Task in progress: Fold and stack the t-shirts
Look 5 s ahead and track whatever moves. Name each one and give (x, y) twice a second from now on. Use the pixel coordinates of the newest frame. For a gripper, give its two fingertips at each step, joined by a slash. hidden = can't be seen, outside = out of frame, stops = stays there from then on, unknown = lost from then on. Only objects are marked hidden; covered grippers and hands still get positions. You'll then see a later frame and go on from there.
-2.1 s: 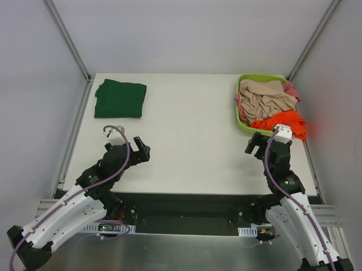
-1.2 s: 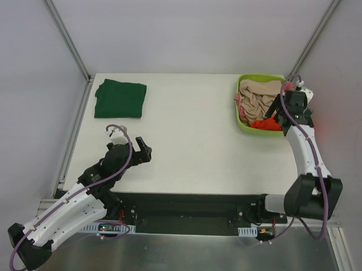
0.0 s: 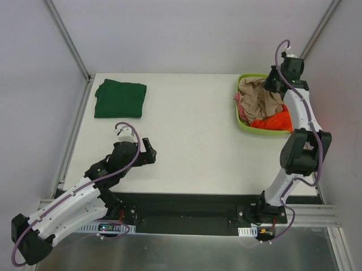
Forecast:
beige t-shirt: (263, 98) (242, 92) (181, 124) (195, 151) (195, 151) (196, 150) (195, 147) (191, 145) (191, 146) (190, 148) (187, 148)
robot's left gripper: (136, 153)/(155, 151) (137, 151)/(156, 150) (136, 150)/(154, 148) (133, 155)/(152, 151) (140, 168)/(156, 164) (151, 168)/(151, 168) (141, 141)/(141, 141) (137, 139)/(137, 138) (130, 135)/(130, 135) (82, 116)/(82, 116) (104, 102)/(104, 102)
robot's right gripper: (263, 85)/(263, 85) (235, 49)/(235, 49) (197, 70)/(197, 70) (230, 120)/(252, 121) (230, 152)/(249, 153) (225, 155)/(243, 156) (228, 162)/(246, 165) (226, 159)/(241, 165) (231, 146)/(232, 146) (284, 115)/(285, 115) (252, 113)/(252, 113)

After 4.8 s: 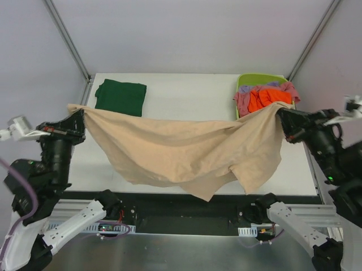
beige t-shirt: (189, 149) (182, 147) stops
robot's left gripper: (81, 108)/(81, 108) (116, 116)/(133, 110) (113, 136)/(131, 127) (122, 175)/(129, 169) (128, 174)/(130, 172) (130, 170)/(130, 170) (131, 166)/(131, 166) stops
robot's right gripper: (278, 106)/(278, 106) (238, 130)/(248, 132) (247, 139)/(267, 145) (243, 155)/(262, 161) (241, 158)/(260, 164) (241, 158)/(260, 164) (242, 164)/(255, 169) (240, 162)/(249, 165) (239, 159)/(247, 161) (241, 161)/(248, 163) (240, 157)/(244, 158)

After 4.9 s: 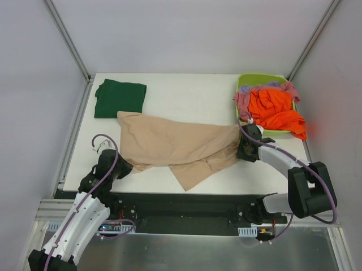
beige t-shirt: (182, 147) (185, 146) (202, 143) (207, 142) (197, 148) (188, 155) (183, 158) stops
robot's left gripper: (131, 165)/(131, 165) (131, 163)/(131, 163) (115, 138)/(115, 138) (28, 127)/(28, 127) (40, 63)/(41, 63) (117, 96)/(118, 96) (125, 107)/(125, 106) (114, 109)/(114, 109) (100, 104)/(118, 99) (112, 127)/(128, 117) (115, 143)/(131, 133)
robot's right gripper: (240, 157)/(245, 158) (242, 157)/(242, 157) (273, 120)/(273, 120) (343, 84)/(343, 84) (344, 53)/(344, 53) (238, 83)/(238, 83) (230, 95)/(230, 95) (231, 92)/(231, 92) (205, 87)/(221, 87) (222, 121)/(241, 121) (221, 136)/(238, 136)

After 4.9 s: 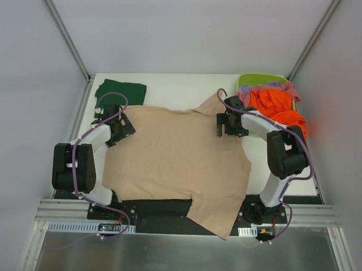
robot's left gripper: (116, 142)/(132, 133) (111, 147)/(127, 136) (110, 139)/(126, 129) (105, 102)/(119, 94) (110, 102)/(121, 97) (116, 104)/(121, 102) (117, 105)/(117, 105) (114, 104)/(114, 104) (114, 105)/(114, 105) (114, 106)/(114, 106) (112, 114)/(112, 114)
robot's right gripper: (221, 136)/(239, 135) (222, 136)/(240, 137) (222, 130)/(239, 131) (212, 94)/(229, 95) (213, 90)/(229, 90) (211, 89)/(227, 90) (212, 88)/(228, 90) (209, 89)/(224, 94) (213, 89)/(221, 93) (220, 93)/(221, 93) (226, 99)/(226, 99)

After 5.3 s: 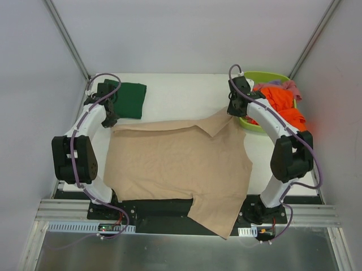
beige t-shirt: (183, 166) (183, 169) (183, 171) (183, 171) (183, 171) (183, 171) (183, 171) (183, 171) (182, 170) (177, 163) (177, 156)
robot's left gripper: (111, 125)/(111, 125) (110, 134)/(110, 134) (108, 139)/(109, 138) (101, 141)/(118, 130) (114, 153)/(130, 142) (113, 152)/(129, 141) (113, 152)/(129, 141) (113, 152)/(129, 141) (113, 153)/(129, 143) (108, 152)/(123, 141) (106, 142)/(121, 131)
robot's right gripper: (234, 114)/(234, 114) (239, 136)/(239, 136) (232, 155)/(241, 158) (221, 154)/(241, 154) (198, 171)/(211, 164) (207, 166)/(210, 165) (204, 166)/(204, 166) (192, 167)/(210, 163) (209, 158)/(227, 159) (205, 153)/(222, 154) (203, 141)/(220, 142)

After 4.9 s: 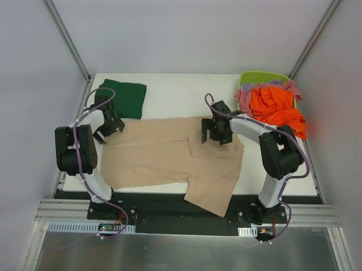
beige t-shirt: (177, 156) (177, 156) (177, 156) (177, 156) (176, 157) (176, 157) (176, 157) (176, 157) (175, 155) (174, 151) (173, 147)
robot's left gripper: (106, 142)/(121, 131) (100, 142)/(115, 128) (106, 184)/(114, 165) (112, 191)/(116, 179) (114, 187)/(114, 187) (113, 183)/(113, 183) (112, 181)/(112, 180) (112, 181)/(112, 180) (112, 179)/(112, 179) (111, 174)/(111, 174) (110, 169)/(110, 169)
robot's right gripper: (203, 142)/(220, 143) (204, 141)/(222, 141) (209, 156)/(227, 156) (210, 156)/(227, 157) (210, 157)/(227, 158) (205, 178)/(222, 172) (217, 211)/(230, 203) (226, 207)/(229, 204) (222, 202)/(222, 202) (216, 169)/(216, 169) (215, 140)/(215, 140)

